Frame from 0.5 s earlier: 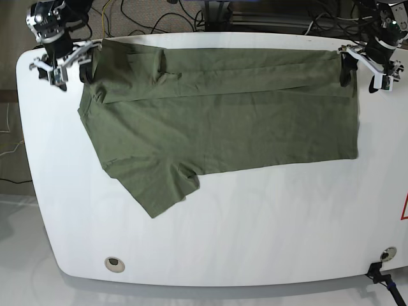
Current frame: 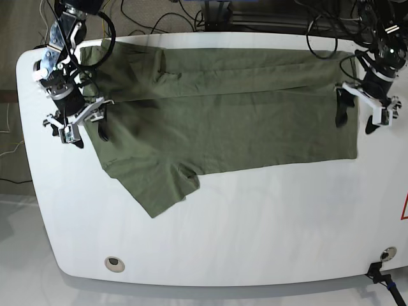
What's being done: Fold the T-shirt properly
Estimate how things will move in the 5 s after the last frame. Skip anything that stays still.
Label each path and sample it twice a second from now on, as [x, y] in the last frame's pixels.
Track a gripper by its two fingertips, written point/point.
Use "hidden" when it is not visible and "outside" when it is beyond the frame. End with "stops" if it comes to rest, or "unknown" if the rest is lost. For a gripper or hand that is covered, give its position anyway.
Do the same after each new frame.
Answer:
olive green T-shirt: [209, 115] [209, 115] [209, 115] [209, 115] [209, 115] [209, 115] [209, 115] [209, 115] [209, 115] [209, 109] [210, 99]
robot's left gripper: [368, 136]/[342, 131] [377, 161]/[353, 159] [378, 160]/[358, 162] [373, 157]/[354, 161] [373, 156]/[354, 160] [373, 156]/[353, 160] [359, 161]/[339, 164] [347, 161]/[343, 161] [345, 161]/[344, 161] [352, 158]/[351, 158] [362, 136]/[361, 136]
robot's right gripper: [102, 147]/[81, 151] [105, 165]/[86, 166] [105, 176]/[87, 175] [114, 173]/[97, 172] [119, 169]/[103, 169] [112, 167]/[111, 167] [112, 167]/[111, 167] [112, 167]/[111, 167] [111, 165]/[110, 165] [104, 168]/[103, 168] [94, 146]/[94, 147]

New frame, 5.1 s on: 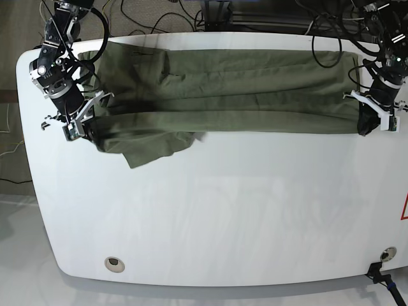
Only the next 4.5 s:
olive green T-shirt: [210, 97] [209, 87] [208, 79] [210, 76] [212, 75] [211, 76] [209, 80] [207, 89] [207, 103] [209, 105]
robot's left gripper: [364, 133]/[363, 133] [366, 110]/[365, 109] [363, 82]/[362, 82] [381, 94]/[355, 87] [389, 116]/[358, 107] [358, 102]/[333, 95] [327, 87]/[325, 86] [323, 102]/[321, 102] [328, 115]/[326, 114] [332, 119]/[330, 119]
robot's right gripper: [95, 141]/[94, 142] [94, 108]/[93, 109] [101, 84]/[100, 85] [109, 77]/[92, 82] [108, 96]/[89, 103] [112, 90]/[107, 92] [122, 78]/[122, 78] [115, 92]/[115, 92] [115, 105]/[115, 105] [117, 120]/[117, 120]

